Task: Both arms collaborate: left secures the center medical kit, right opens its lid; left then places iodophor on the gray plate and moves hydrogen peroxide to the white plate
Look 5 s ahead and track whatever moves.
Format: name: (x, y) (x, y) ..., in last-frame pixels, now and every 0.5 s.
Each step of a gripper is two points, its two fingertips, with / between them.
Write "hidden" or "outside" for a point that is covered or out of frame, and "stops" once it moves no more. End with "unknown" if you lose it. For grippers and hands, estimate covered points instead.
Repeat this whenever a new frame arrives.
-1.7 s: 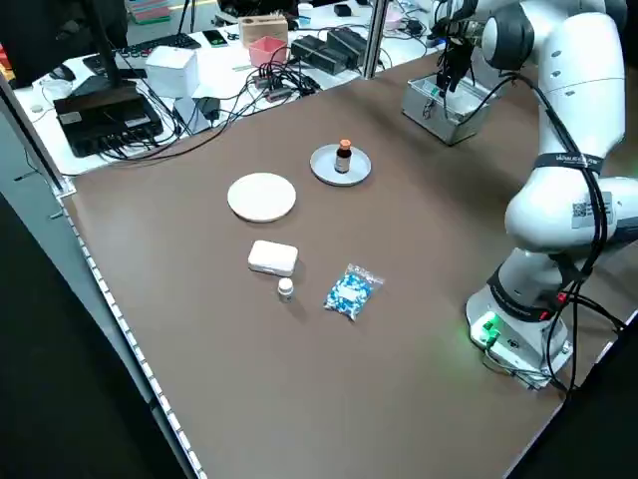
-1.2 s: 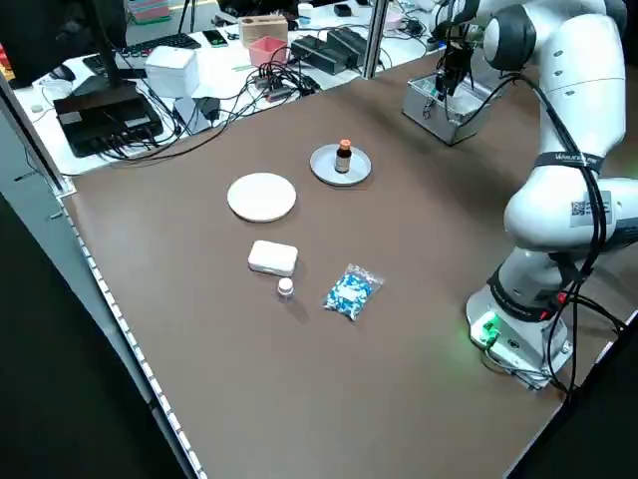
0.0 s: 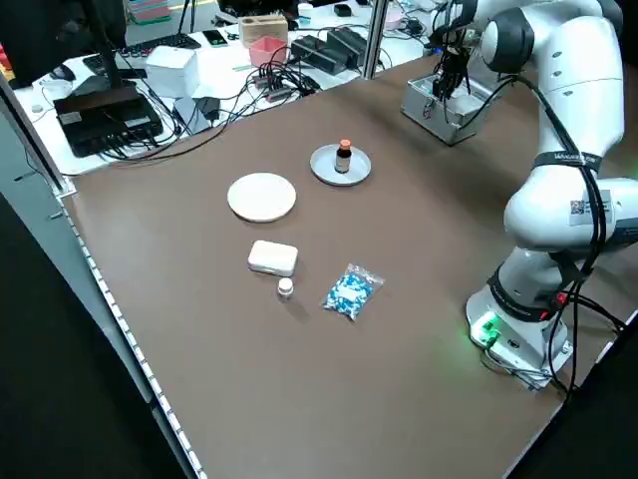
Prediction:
black two-finger gripper: (437, 97)/(448, 98) (437, 97)/(446, 98) (436, 89)/(445, 91) (434, 69)/(442, 72) (433, 48)/(440, 53) (416, 48)/(425, 53) (395, 51)/(405, 56) (344, 74)/(354, 79) (293, 97)/(303, 103) (266, 127)/(277, 133) (258, 152)/(269, 158)

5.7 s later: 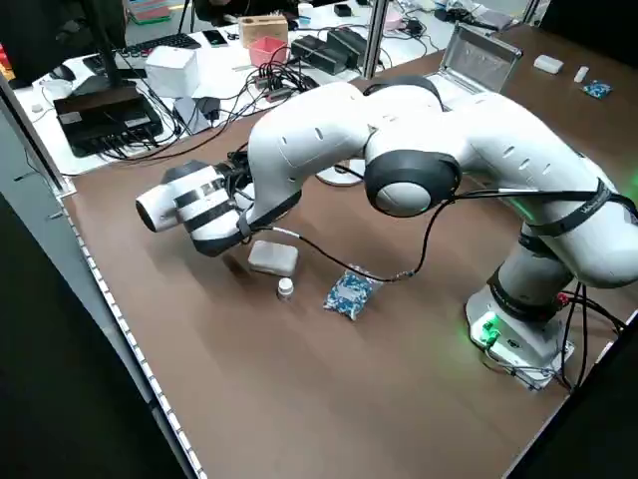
black two-finger gripper: (256, 178)/(268, 184) (255, 180)/(270, 187) (254, 182)/(271, 190) (253, 182)/(272, 190) (256, 138)/(275, 146) (267, 101)/(285, 109) (310, 88)/(325, 98) (351, 74)/(362, 85) (347, 52)/(358, 62) (343, 30)/(355, 40) (340, 14)/(352, 23)

